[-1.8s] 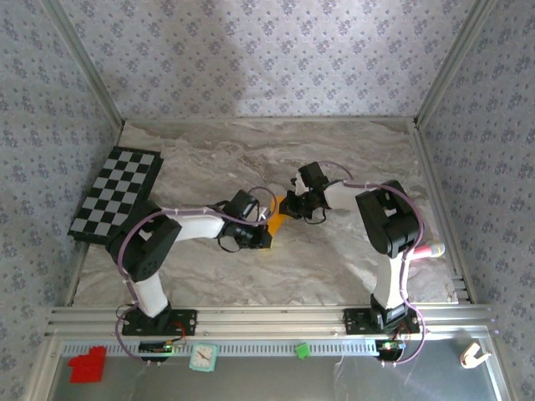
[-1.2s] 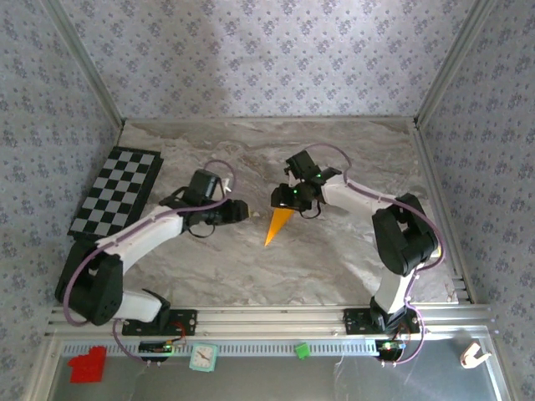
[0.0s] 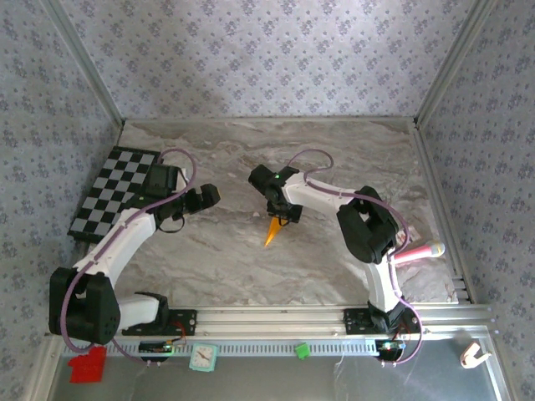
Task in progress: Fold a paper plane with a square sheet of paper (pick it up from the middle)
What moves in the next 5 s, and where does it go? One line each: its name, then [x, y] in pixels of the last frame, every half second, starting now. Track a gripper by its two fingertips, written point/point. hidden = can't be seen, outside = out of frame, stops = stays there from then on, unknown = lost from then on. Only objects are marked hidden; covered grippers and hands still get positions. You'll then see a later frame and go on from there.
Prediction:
orange paper plane: [278, 216] [278, 216] [275, 206] [252, 200] [246, 200] [253, 204] [258, 207] [256, 208] [255, 207] [256, 207] [262, 208]
robot's left gripper: [191, 207]/[215, 196] [192, 208]/[216, 197] [188, 208]/[211, 196] [195, 213]/[213, 196] [215, 217]/[231, 202] [235, 219]/[245, 211] [243, 210]/[251, 204] [243, 211]/[245, 210] [242, 211]/[245, 209] [239, 213]/[242, 212] [237, 206]/[245, 201]
robot's right gripper: [282, 213]/[294, 216] [284, 216]/[289, 218] [282, 203]/[282, 203] [246, 187]/[246, 187] [259, 205]/[259, 205] [263, 209]/[264, 209] [263, 209]/[264, 209] [263, 208]/[267, 210] [264, 207]/[266, 208] [269, 208]/[270, 209] [269, 210]/[270, 210]

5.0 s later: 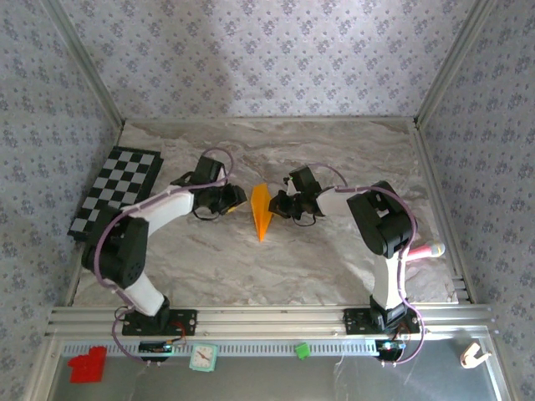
orange paper plane: [262, 208] [255, 211] [254, 211] [254, 212] [255, 213] [255, 214] [255, 206] [261, 187] [263, 183] [265, 183] [265, 176]
robot's left gripper: [237, 206]/[245, 201] [250, 215]/[257, 211] [245, 218]/[254, 213] [247, 220]/[256, 215] [252, 222]/[260, 219] [253, 222]/[259, 220] [252, 213]/[252, 213] [258, 188]/[258, 188] [256, 192]/[261, 192] [255, 192]/[264, 192] [253, 186]/[263, 186]
robot's right gripper: [269, 210]/[270, 210] [265, 210]/[265, 210] [264, 210]/[265, 211] [264, 210]/[265, 211] [263, 210]/[264, 211] [264, 212]/[266, 213] [274, 197]/[285, 202] [304, 194]/[322, 202] stops

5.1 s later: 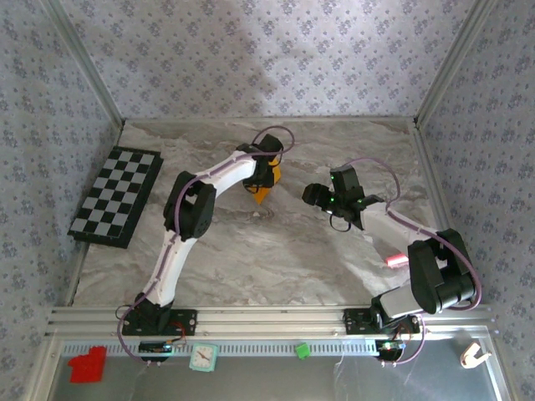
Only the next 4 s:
orange paper plane: [265, 175] [263, 167] stops
robot's left gripper: [253, 184]/[263, 184] [253, 176]/[263, 176] [254, 175]/[264, 175] [255, 168]/[267, 167] [222, 142]/[249, 138] [141, 192]/[171, 180] [134, 206]/[163, 197] [147, 199]/[175, 195] [148, 193]/[176, 188]
robot's right gripper: [307, 195]/[325, 202] [308, 195]/[326, 203] [308, 195]/[326, 203] [309, 196]/[327, 204] [325, 176]/[353, 184] [365, 187]/[397, 196] [376, 204]/[406, 212] [363, 194]/[392, 197] [358, 187]/[386, 188]

